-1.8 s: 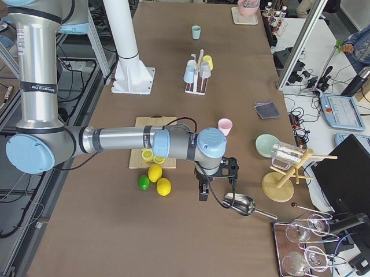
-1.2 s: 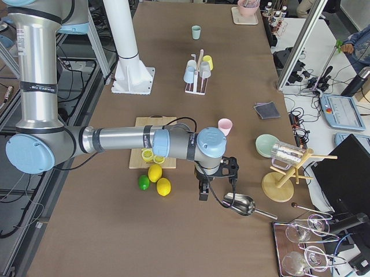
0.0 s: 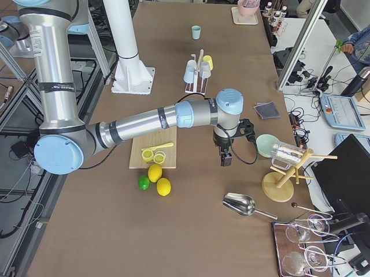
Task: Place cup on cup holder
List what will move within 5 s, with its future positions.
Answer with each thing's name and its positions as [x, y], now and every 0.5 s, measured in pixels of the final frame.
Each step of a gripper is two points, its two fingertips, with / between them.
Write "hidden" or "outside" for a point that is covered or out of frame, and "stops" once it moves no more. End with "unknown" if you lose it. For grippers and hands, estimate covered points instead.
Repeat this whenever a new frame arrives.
robot's left gripper: outside/[203, 4] outside/[203, 4] outside/[203, 4] outside/[203, 4] outside/[204, 4] outside/[203, 4] outside/[204, 4] outside/[209, 5] [214, 3]/[215, 8] [219, 10]/[220, 16] [215, 21]/[214, 27]
robot's right gripper: [218, 147]/[223, 165] [218, 142]/[224, 158] [218, 134]/[227, 148] [221, 125]/[231, 138] [223, 115]/[234, 126] [222, 112]/[235, 120] [224, 112]/[238, 118] [222, 114]/[236, 118] [219, 119]/[234, 122] [217, 125]/[232, 127] [218, 130]/[233, 132]

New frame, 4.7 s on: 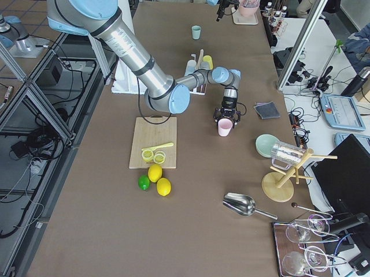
pink cup: [225, 127] [226, 128] [227, 129] [228, 130] [230, 130] [233, 129] [235, 127] [235, 126] [234, 125] [238, 119] [239, 107]
robot's left gripper: [217, 16]/[217, 23] [213, 22]/[213, 28] [211, 25]/[211, 31] [208, 30]/[208, 36] [204, 32]/[203, 38] [201, 32]/[200, 37] [199, 32]/[199, 38] [198, 33]/[197, 38] stops
robot's right gripper: [217, 127]/[232, 129] [218, 132]/[233, 134] [218, 135]/[233, 137] [219, 136]/[234, 138] [220, 137]/[232, 139] [224, 135]/[236, 136] [227, 130]/[240, 133] [229, 123]/[242, 129] [227, 121]/[239, 127] [231, 116]/[244, 118] [235, 103]/[248, 106]

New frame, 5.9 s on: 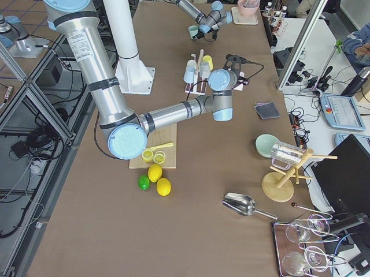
mint green cup: [194, 32] [197, 27] [200, 22] [209, 19] [219, 16] [225, 17] [230, 19] [220, 25] [209, 30] [199, 35] [195, 40]
robot's left gripper: [193, 35]/[192, 39] [193, 32]/[192, 37] [199, 25]/[197, 29] [211, 18]/[206, 22] [222, 17]/[216, 21] [229, 21]/[223, 26] [235, 23]/[229, 27] [230, 22]/[223, 25] [218, 29]/[210, 31] [207, 34]/[199, 35] [199, 40]/[192, 42]
robot's right gripper: [233, 76]/[245, 80] [228, 55]/[239, 59] [215, 49]/[226, 55] [208, 50]/[218, 55] [206, 56]/[216, 60] [203, 58]/[213, 62] [204, 59]/[214, 63] [204, 60]/[214, 63] [203, 60]/[216, 64] [203, 60]/[216, 64] [209, 61]/[222, 66]

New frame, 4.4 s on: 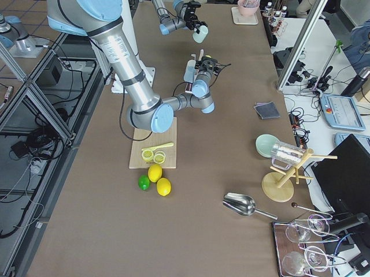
mint green cup: [200, 34] [196, 39] [192, 43] [190, 46] [192, 47] [193, 48] [195, 49] [195, 50] [193, 55] [191, 59] [191, 59]
robot's left gripper: [208, 34]/[200, 35] [201, 39]/[194, 40] [196, 44]/[189, 46] [199, 45]/[192, 47] [201, 47]/[194, 49] [201, 48]/[194, 51] [201, 48]/[194, 51] [201, 49]/[194, 52] [202, 50]/[194, 53] [203, 48]/[193, 52] [213, 42]/[202, 46]
robot's right gripper: [203, 60]/[216, 64] [206, 62]/[220, 66] [220, 58]/[234, 63] [232, 60]/[246, 67] [246, 69]/[258, 80] [261, 91]/[268, 104] [256, 104]/[259, 117] [233, 118]/[233, 132] [220, 142]/[220, 157] [214, 166]/[215, 184] [204, 183]/[206, 203]

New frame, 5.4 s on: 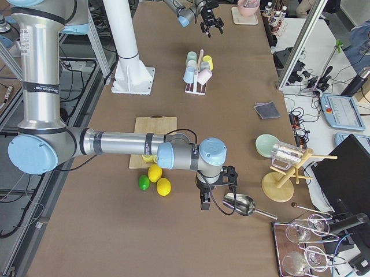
robot's left gripper: [222, 36]/[211, 40] [229, 25]/[220, 28] [226, 15]/[223, 20] [220, 9]/[219, 16] [215, 1]/[214, 8] outside/[208, 3] outside/[205, 3] outside/[203, 1] stops

